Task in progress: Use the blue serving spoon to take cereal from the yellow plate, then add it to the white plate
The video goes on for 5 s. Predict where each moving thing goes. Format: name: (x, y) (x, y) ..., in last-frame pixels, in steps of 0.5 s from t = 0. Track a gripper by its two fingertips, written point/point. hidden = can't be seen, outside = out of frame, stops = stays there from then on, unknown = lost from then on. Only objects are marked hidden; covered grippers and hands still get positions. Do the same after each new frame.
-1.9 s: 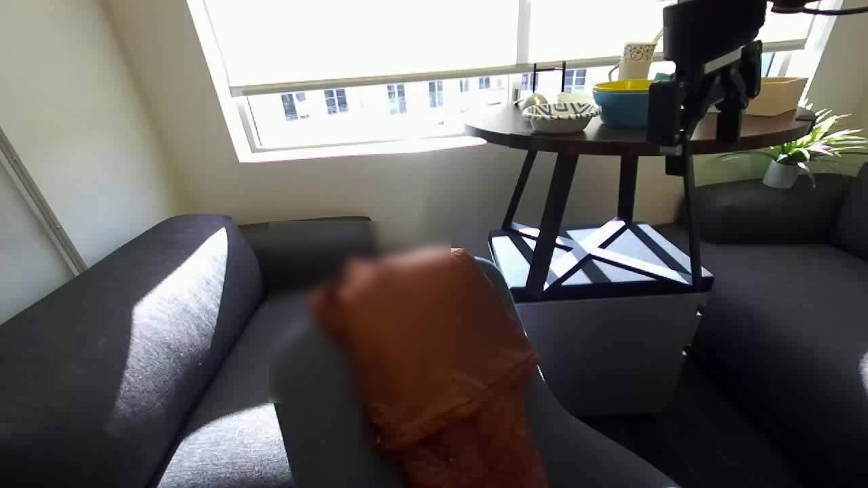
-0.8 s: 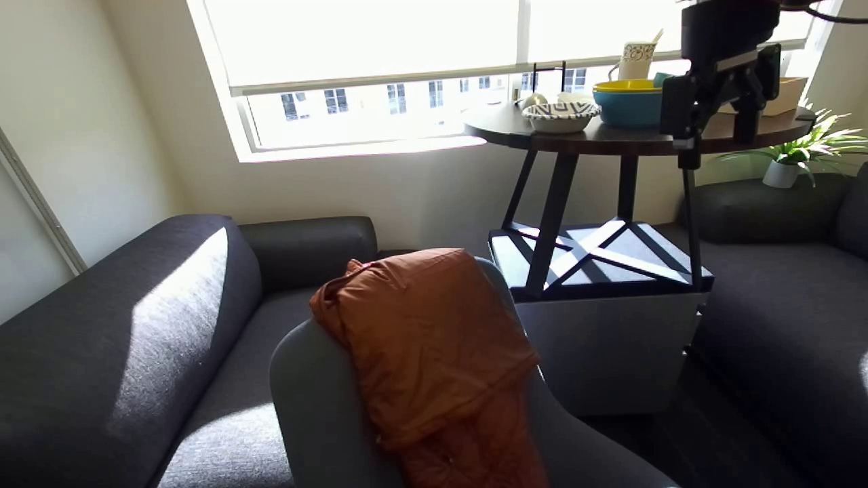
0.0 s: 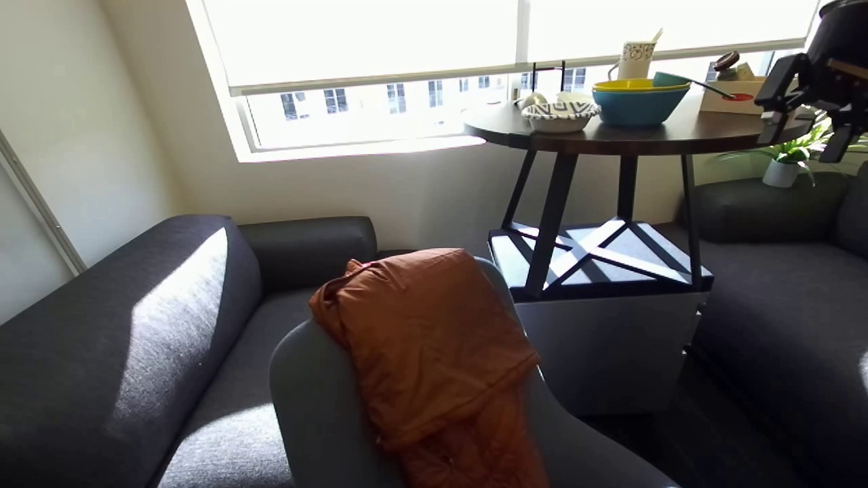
gripper: (826, 162)/(768, 146) (827, 162)/(769, 143) (824, 158)/(767, 138) (851, 80)/(802, 46) (839, 66)/(794, 29) (775, 78)/(746, 34) (741, 100)/(721, 57) (729, 106)/(715, 62) (722, 113)/(709, 70) (718, 103)/(709, 57) (718, 99)/(712, 52)

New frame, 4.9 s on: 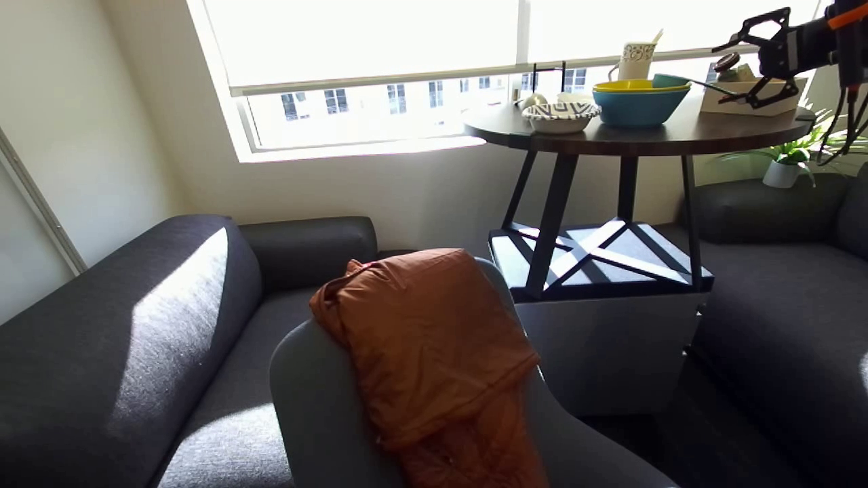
blue serving spoon: (682, 84) (680, 78) (676, 70) (675, 53) (707, 24) (717, 7) (708, 8) (692, 22) (681, 18) (673, 7) (663, 20)
gripper: (719, 101)/(712, 55) (715, 78)/(714, 36) (712, 57)/(713, 41) (717, 38)/(717, 33) (756, 0)/outside outside outside outside outside outside outside

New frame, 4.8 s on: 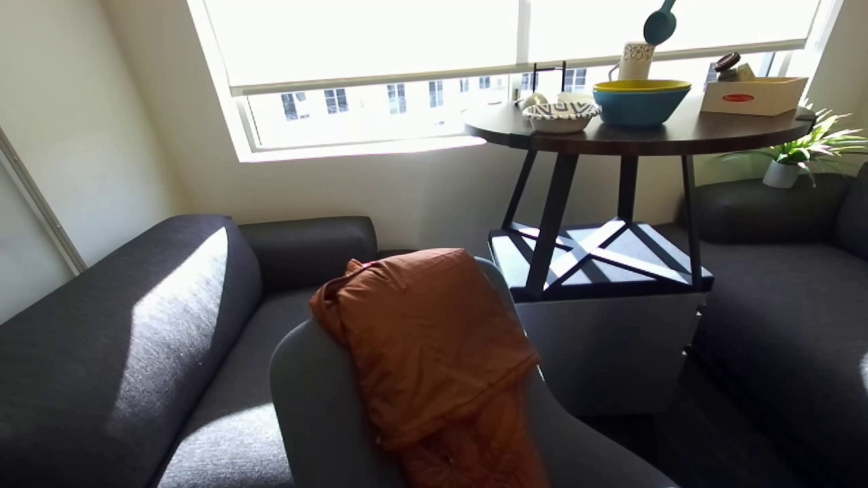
blue serving spoon: (665, 14) (661, 28) (658, 43) (657, 55) (644, 74) (638, 79) (641, 79) (644, 79) (644, 82) (642, 86) (640, 88)
blue bowl: (642, 106) (642, 106) (642, 106) (642, 106) (639, 107) (632, 108) (632, 108) (632, 108) (632, 108) (628, 109) (624, 110)
gripper: outside (676, 5)/(674, 6) (674, 4)/(672, 5) (667, 22)/(664, 23) (656, 47)/(654, 49) (650, 47)/(648, 48) (664, 47)/(662, 46) (674, 54)/(672, 51) (677, 60)/(675, 57) (676, 68)/(675, 65) (675, 75)/(673, 72)

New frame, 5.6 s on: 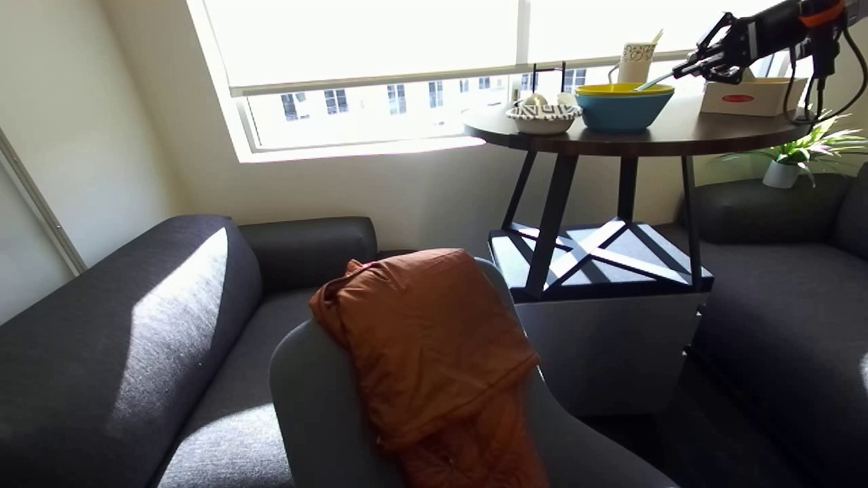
blue serving spoon: (640, 89) (634, 78) (630, 63) (620, 43) (602, 36) (586, 37) (579, 44) (577, 49) (575, 56) (571, 64) (569, 68)
colourful cereal: hidden (617, 84) (616, 63) (606, 41) (588, 33) (572, 35) (564, 44) (562, 50) (559, 60) (556, 73) (555, 80)
gripper: (674, 76)/(673, 72) (672, 64)/(672, 60) (671, 46)/(671, 42) (664, 28)/(665, 23) (642, 21)/(643, 16) (627, 22)/(627, 17) (619, 26)/(619, 22) (618, 31)/(618, 27) (614, 38)/(614, 34) (608, 42)/(607, 38) (606, 44)/(605, 41)

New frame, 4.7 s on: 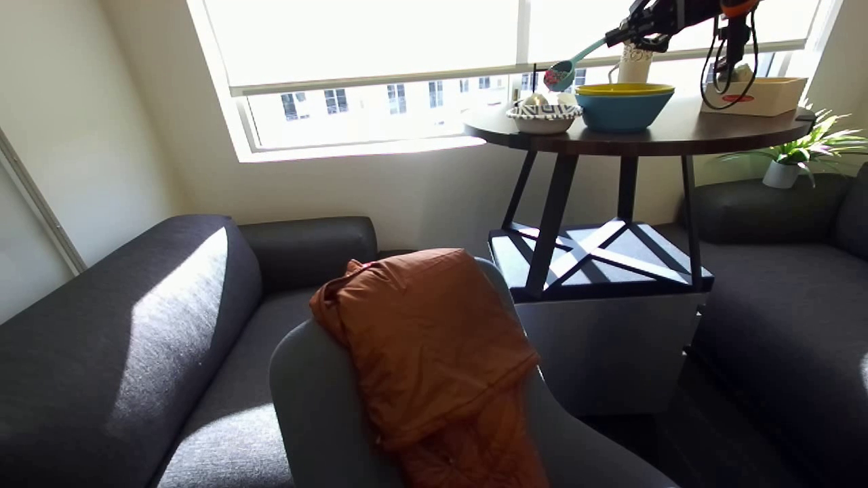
blue serving spoon: (570, 66) (569, 68) (568, 73) (566, 80) (565, 77) (565, 71) (563, 66) (572, 62) (599, 57) (625, 52) (633, 70)
colourful cereal: (555, 77) (555, 81) (554, 88) (553, 99) (551, 104) (549, 108) hidden hidden hidden hidden hidden
gripper: (607, 44)/(606, 40) (604, 43)/(603, 39) (602, 46)/(601, 44) (597, 52)/(596, 50) (597, 52)/(595, 50) (597, 40)/(596, 39) (591, 40)/(590, 41) (584, 36)/(583, 37) (626, 9)/(626, 8) (672, 17)/(672, 14) (670, 48)/(668, 45)

